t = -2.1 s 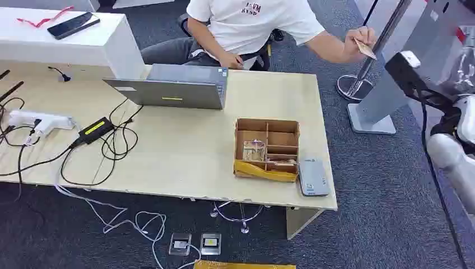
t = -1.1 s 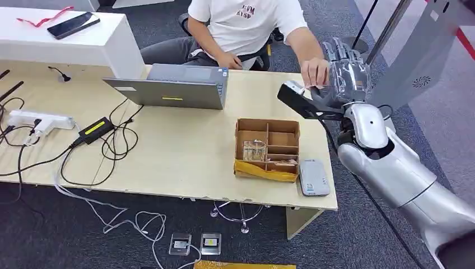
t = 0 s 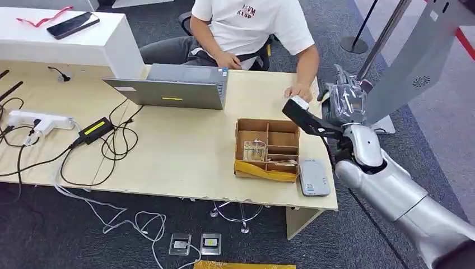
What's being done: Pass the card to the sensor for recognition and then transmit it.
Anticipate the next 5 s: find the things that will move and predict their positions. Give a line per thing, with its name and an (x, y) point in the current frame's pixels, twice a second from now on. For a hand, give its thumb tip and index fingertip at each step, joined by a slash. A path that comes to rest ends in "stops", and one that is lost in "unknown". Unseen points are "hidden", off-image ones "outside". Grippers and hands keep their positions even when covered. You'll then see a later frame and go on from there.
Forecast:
yellow patterned card: (326, 97) (348, 147) (336, 157) (319, 163) (321, 165) (322, 165) (325, 151) (334, 109) (334, 73) (326, 67) (282, 86)
robot hand: (322, 103)/(319, 97) (344, 152)/(342, 147) (333, 162)/(330, 155) (317, 166)/(312, 161) (319, 169)/(315, 164) (321, 168)/(316, 164) (324, 155)/(319, 150) (331, 114)/(329, 107) (331, 79)/(329, 70) (325, 76)/(328, 58) (326, 80)/(335, 46)
human hand on the right: (286, 95)/(292, 100) (275, 106)/(278, 111) (275, 106)/(278, 112) (277, 107)/(279, 113) (277, 107)/(279, 113) (277, 107)/(279, 114) (277, 107)/(279, 114) (285, 100)/(289, 107) (306, 82)/(310, 87) (320, 71)/(326, 74) (286, 84)/(288, 89)

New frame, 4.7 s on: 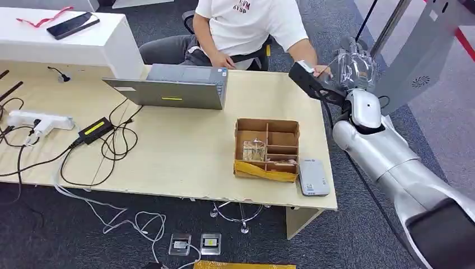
yellow patterned card: (327, 68) (253, 97) (251, 97) stops
robot hand: (326, 79)/(335, 51) (327, 80)/(335, 43) (299, 126)/(305, 88) (277, 165)/(282, 126) (273, 172)/(281, 135) (271, 176)/(279, 137) (273, 177)/(281, 137) (277, 178)/(285, 138) (281, 178)/(288, 139) (278, 172)/(283, 146) (279, 167)/(280, 151)
human hand on the right: (324, 71)/(330, 74) (260, 94)/(260, 99) (256, 94)/(254, 101) (252, 95)/(249, 103) stops

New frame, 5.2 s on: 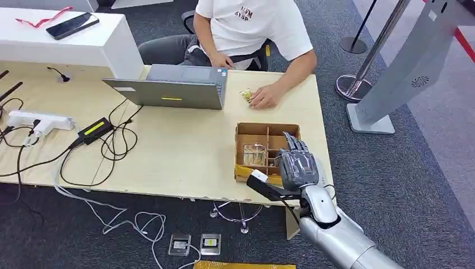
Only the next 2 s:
reddish card: (280, 160) (279, 155) (298, 89) (299, 79) (298, 88)
robot hand: (281, 165)/(280, 152) (282, 155)/(284, 141) (305, 86)/(303, 75) (305, 77)/(304, 63) (304, 88)/(308, 56)
human hand on the right: (252, 96)/(249, 104) (259, 99)/(258, 107) (289, 88)/(298, 94) (298, 75)/(303, 82) (300, 82)/(298, 92)

